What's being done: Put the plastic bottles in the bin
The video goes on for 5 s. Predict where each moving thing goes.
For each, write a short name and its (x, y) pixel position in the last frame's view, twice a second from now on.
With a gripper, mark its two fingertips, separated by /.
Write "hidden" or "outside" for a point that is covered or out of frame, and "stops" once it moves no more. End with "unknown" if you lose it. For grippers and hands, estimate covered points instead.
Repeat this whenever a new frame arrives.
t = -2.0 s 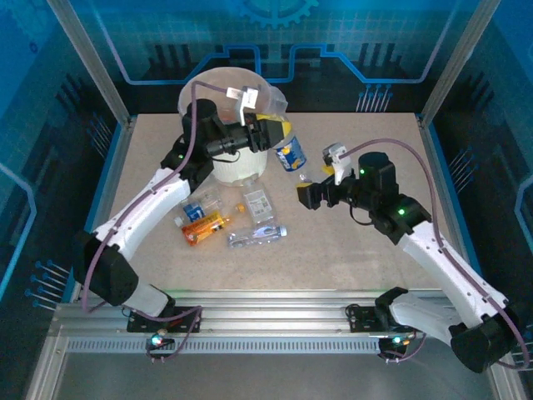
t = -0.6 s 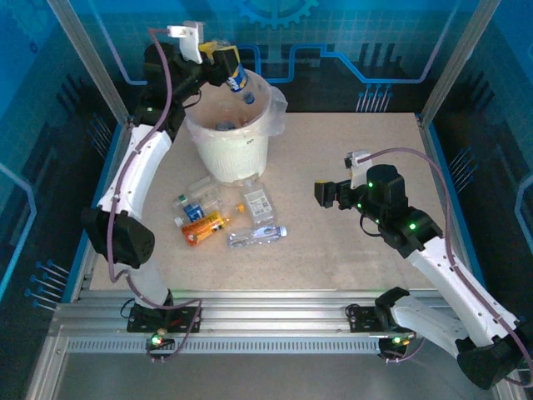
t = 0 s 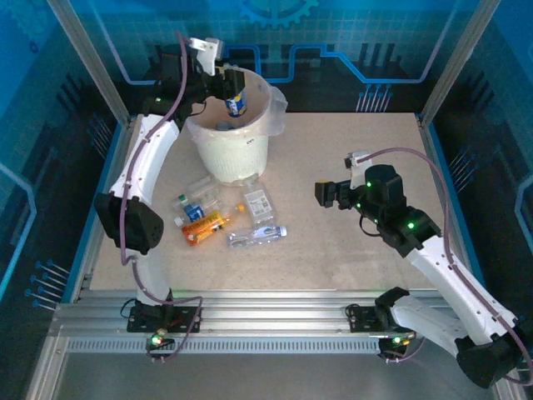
bottle with blue and yellow label: (235, 97) (238, 102) (226, 104) (217, 107) (223, 115) (235, 121) stops
robot's left gripper: (227, 72)/(243, 75) (234, 77)/(248, 80) (234, 76)/(248, 79) (212, 80)/(229, 84) (219, 90)/(240, 96) (220, 80)/(247, 85) (195, 82)/(226, 85) (179, 150)/(208, 145) (181, 203)/(207, 193) (181, 221)/(206, 210) (180, 221)/(205, 210)
robot's right gripper: (320, 182)/(351, 175) (319, 183)/(350, 176) (317, 184)/(347, 178) (315, 185)/(345, 179) (315, 185)/(345, 179) (315, 185)/(345, 179) (317, 185)/(348, 180) (317, 193)/(348, 188) (280, 232)/(306, 213) (262, 254)/(278, 228) (252, 244)/(264, 220)

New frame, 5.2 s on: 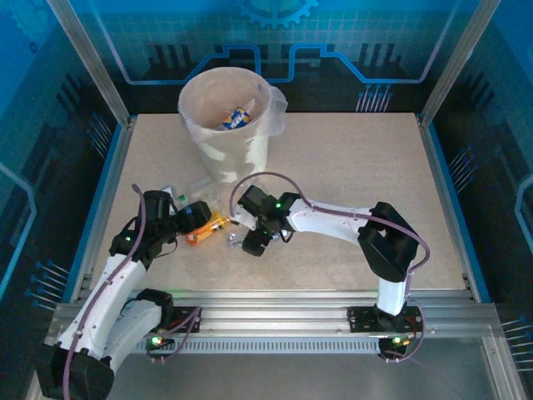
clear bottle with pale blue cap: (257, 236) (258, 240) (259, 244) (260, 246) (261, 204) (262, 188) (262, 173) (262, 172) (252, 157) (231, 115) (215, 76)
robot's left gripper: (180, 222)/(205, 210) (180, 222)/(205, 210) (180, 222)/(205, 210) (180, 222)/(206, 210) (198, 201)/(219, 193) (232, 163)/(240, 166) (251, 144)/(250, 148) (260, 149)/(262, 151) (254, 139)/(259, 142) (220, 81)/(232, 86) (210, 50)/(223, 53)
robot's right gripper: (251, 246)/(262, 223) (251, 248)/(261, 226) (261, 259)/(269, 238) (261, 256)/(266, 244) (258, 216)/(266, 207) (257, 188)/(267, 180) (254, 184)/(263, 177) (253, 183)/(262, 176) (248, 187)/(271, 171) (253, 189)/(277, 174) (258, 187)/(284, 175)

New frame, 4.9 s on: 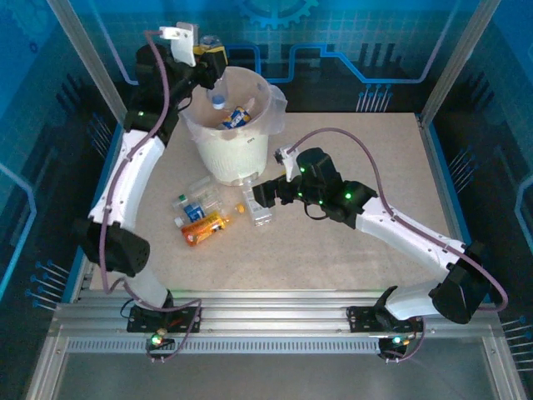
clear bottle with pale blue cap: (214, 72) (217, 90) (212, 105) (208, 107) stops
robot's left gripper: (208, 47)/(221, 50) (217, 66)/(231, 70) (218, 82)/(242, 91) (211, 75)/(239, 84) (174, 120)/(207, 121) (194, 195)/(223, 196) (204, 209)/(230, 215) (205, 214)/(229, 221) (207, 216)/(229, 222) (205, 217)/(227, 223) (210, 219)/(231, 226)
robot's right gripper: (256, 188)/(282, 175) (261, 186)/(289, 175) (265, 185)/(293, 175) (269, 186)/(298, 176) (277, 186)/(307, 177) (291, 183)/(323, 177) (313, 182)/(346, 183) (318, 184)/(351, 186) stops

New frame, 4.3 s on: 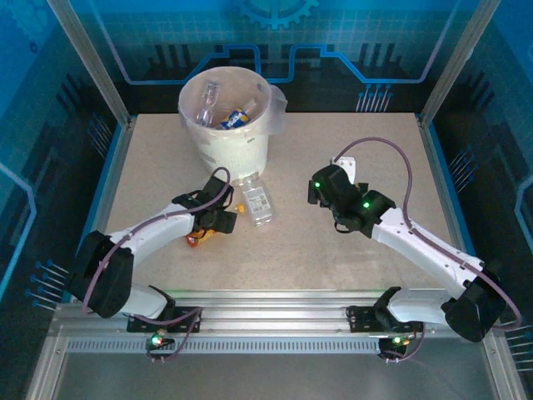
bottle with orange label: (212, 225) (216, 226) (220, 227) (223, 228) (227, 225) (247, 210) (237, 146) (227, 81) (224, 80) (223, 95) (221, 108)
robot's left gripper: (205, 216)/(227, 222) (207, 218)/(229, 225) (213, 223)/(234, 229) (215, 229)/(232, 233) (221, 225)/(233, 228) (245, 209)/(256, 213) (250, 114)/(261, 120) (223, 64)/(236, 69) (217, 85)/(229, 89) (217, 100)/(231, 107) (211, 94)/(236, 106)
robot's right gripper: (319, 186)/(352, 187) (320, 185)/(354, 188) (321, 186)/(355, 188) (322, 186)/(356, 188) (322, 186)/(356, 188) (326, 188)/(360, 191) (330, 186)/(364, 190) stops

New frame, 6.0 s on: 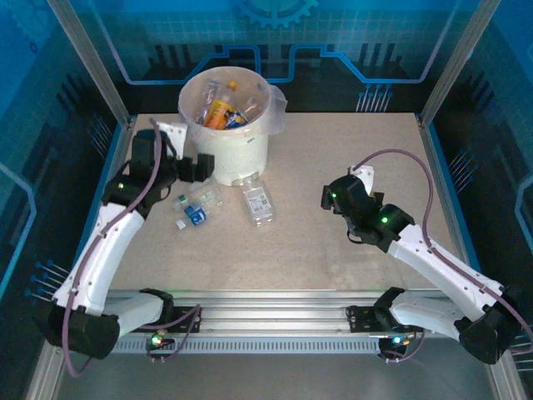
bottle with blue label and white cap: (201, 211) (201, 211) (201, 211) (201, 211) (205, 214) (214, 219) (219, 214) (233, 185) (248, 156) (243, 94) (239, 93)
robot's left gripper: (175, 152)/(208, 157) (183, 203)/(212, 205) (187, 201)/(215, 207) (194, 200)/(221, 209) (198, 204)/(222, 215) (204, 212)/(224, 223) (209, 215)/(224, 224) (223, 207)/(239, 215) (244, 159)/(260, 169) (236, 84)/(254, 92) (233, 77)/(250, 82)

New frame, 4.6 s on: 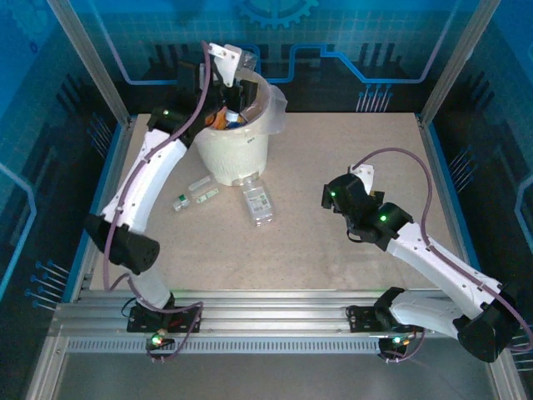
bottle with blue label and white cap: (241, 86) (239, 95) (238, 104) (237, 109) stops
robot's left gripper: (234, 77)/(252, 84) (233, 84)/(249, 90) (232, 93)/(252, 99) (228, 83)/(255, 91) (214, 78)/(246, 89) (158, 122)/(193, 129) (162, 173)/(190, 183) (178, 179)/(202, 193) (185, 183)/(207, 198) (187, 181)/(208, 196) (192, 184)/(211, 198)

